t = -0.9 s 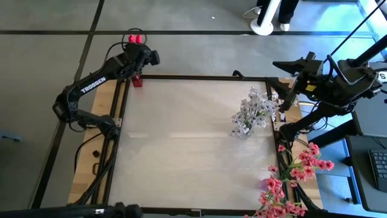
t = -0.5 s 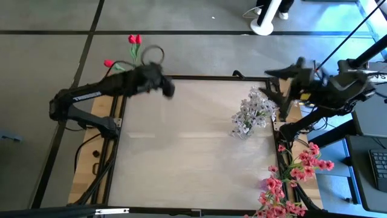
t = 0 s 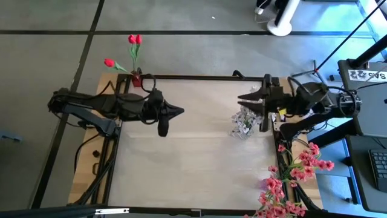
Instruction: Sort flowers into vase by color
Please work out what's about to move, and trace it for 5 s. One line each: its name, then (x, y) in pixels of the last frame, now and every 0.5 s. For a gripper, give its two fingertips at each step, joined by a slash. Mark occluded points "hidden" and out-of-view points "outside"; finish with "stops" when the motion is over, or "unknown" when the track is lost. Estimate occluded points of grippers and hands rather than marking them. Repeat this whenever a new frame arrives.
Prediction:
robot's left gripper: (184, 110)/(184, 110) (183, 120)/(183, 120) (168, 119)/(168, 119) (156, 119)/(155, 120) (153, 123)/(153, 123) (153, 125)/(152, 126) stops
robot's right gripper: (238, 102)/(238, 97) (272, 96)/(271, 96) (281, 114)/(281, 113) (282, 126)/(282, 126) (301, 139)/(301, 139) (292, 150)/(292, 150) (277, 154)/(277, 154) (266, 151)/(266, 151) (262, 151)/(262, 151) (258, 149)/(258, 149) (257, 149)/(257, 149)

